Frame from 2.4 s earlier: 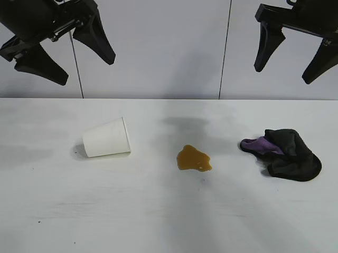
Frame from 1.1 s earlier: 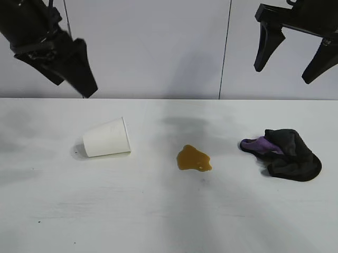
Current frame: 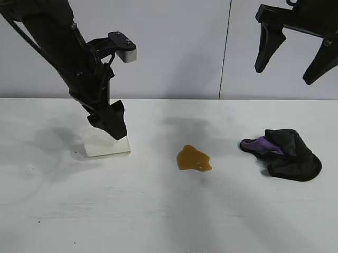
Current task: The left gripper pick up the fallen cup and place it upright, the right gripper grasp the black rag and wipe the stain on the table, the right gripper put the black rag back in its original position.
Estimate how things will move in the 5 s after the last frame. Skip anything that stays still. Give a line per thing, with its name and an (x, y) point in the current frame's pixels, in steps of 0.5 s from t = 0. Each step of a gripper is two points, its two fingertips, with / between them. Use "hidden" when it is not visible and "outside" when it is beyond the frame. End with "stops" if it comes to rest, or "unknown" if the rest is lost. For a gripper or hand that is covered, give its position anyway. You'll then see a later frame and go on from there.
white paper cup: (107, 139) (108, 139) (108, 139) (110, 140) (123, 115) (123, 96) (120, 106) (119, 124) (116, 135) (111, 136) (110, 138)
robot's left gripper: (114, 122)/(123, 141) (116, 134)/(124, 153) (121, 141)/(130, 159) (122, 151)/(128, 163) (139, 128)/(146, 137) (144, 94)/(149, 100) (132, 95)/(134, 106) (136, 119)/(138, 128) (132, 133)/(133, 142) (126, 131)/(127, 140) (126, 134)/(127, 143)

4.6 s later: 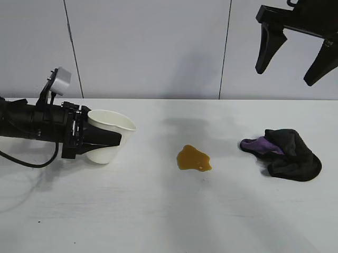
white paper cup: (109, 136) (110, 139) (100, 142) stops
robot's left gripper: (125, 131)/(127, 140) (126, 134)/(127, 143) (125, 134)/(127, 149) (123, 134)/(126, 148) (109, 119)/(112, 132) (81, 63)/(91, 61) (56, 69)/(82, 59) (90, 79)/(118, 66) (99, 84)/(127, 69) (99, 84)/(126, 68) (94, 86)/(123, 72)
robot's right gripper: (270, 79)/(301, 87) (269, 79)/(301, 87) (269, 79)/(301, 87) (269, 79)/(300, 87) (269, 79)/(300, 87) (269, 79)/(300, 87) (268, 79)/(299, 87) (267, 78)/(299, 86) (265, 74)/(295, 82) (306, 88)/outside (281, 132)/(309, 134)

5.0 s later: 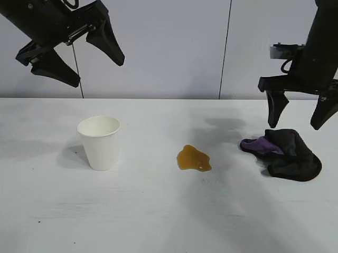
black and purple rag: (285, 155) (285, 155) (285, 157) (274, 159) (222, 160) (200, 162) (200, 160) (220, 154) (242, 151) (190, 159) (198, 155)
robot's right gripper: (282, 131)/(310, 133) (265, 147)/(286, 146) (281, 155)/(284, 155) (254, 150)/(255, 150) (187, 149)/(188, 149) (171, 143)/(172, 144) (176, 163)/(177, 163) (207, 156)/(208, 155) (225, 154)/(226, 154) (163, 157)/(164, 157) (175, 154)/(176, 154)

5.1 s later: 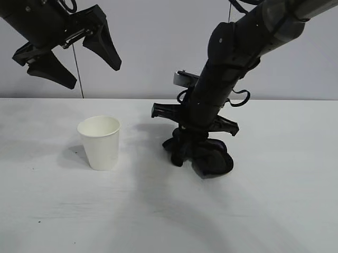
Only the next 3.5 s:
black and purple rag: (200, 154) (244, 148) (264, 155) (259, 158) stops
robot's right gripper: (181, 152)/(181, 152) (234, 143)/(235, 143) (258, 150)/(259, 150) (244, 139)/(275, 143) (252, 92)/(287, 99) (263, 84)/(297, 93) (260, 81)/(294, 90) (260, 79)/(293, 89)

